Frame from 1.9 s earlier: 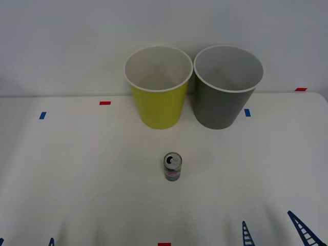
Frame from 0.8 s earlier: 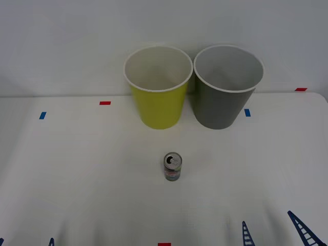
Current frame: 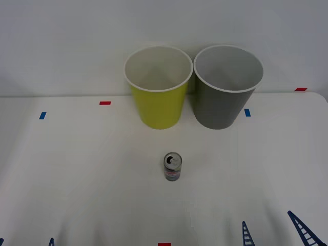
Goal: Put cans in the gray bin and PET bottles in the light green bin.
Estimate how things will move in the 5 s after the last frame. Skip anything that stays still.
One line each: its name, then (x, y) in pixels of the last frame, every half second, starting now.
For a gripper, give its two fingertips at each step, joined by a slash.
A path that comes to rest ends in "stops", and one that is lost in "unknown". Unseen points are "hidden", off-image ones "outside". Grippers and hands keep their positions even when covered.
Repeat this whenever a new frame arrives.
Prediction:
robot's right gripper: (243, 224)/(286, 214) (243, 224)/(286, 214) (244, 224)/(286, 214) (244, 224)/(286, 214) (243, 224)/(286, 214) (243, 224)/(286, 214) (243, 224)/(286, 214) (241, 227)/(283, 218) (212, 223)/(249, 208) (188, 204)/(223, 188) (172, 185)/(204, 172)

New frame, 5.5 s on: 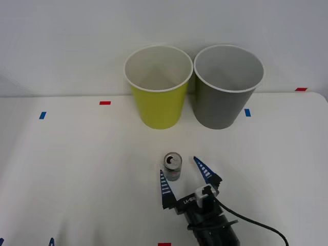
open aluminum drink can: (173, 167) (174, 166) (175, 164) (184, 149) (201, 141) (218, 114) (242, 71) (244, 53) (243, 39) (236, 43) (228, 50)
robot's right gripper: (160, 172)/(191, 159) (161, 163)/(180, 155) (168, 159)/(169, 159) (178, 142)/(179, 142) (195, 134)/(196, 134) (208, 104)/(209, 104) (230, 59)/(232, 59) (244, 32)/(245, 32) (237, 28)/(238, 28) (226, 24)/(227, 24) (215, 28)/(236, 23)

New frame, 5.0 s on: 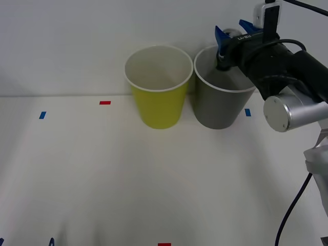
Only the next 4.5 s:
robot's right gripper: (215, 28)/(236, 23) (216, 27)/(250, 20) (234, 81)/(267, 76) (236, 123)/(269, 120) (232, 133)/(264, 129) (244, 175)/(277, 170) (252, 210)/(287, 205) (262, 230)/(297, 226) stops

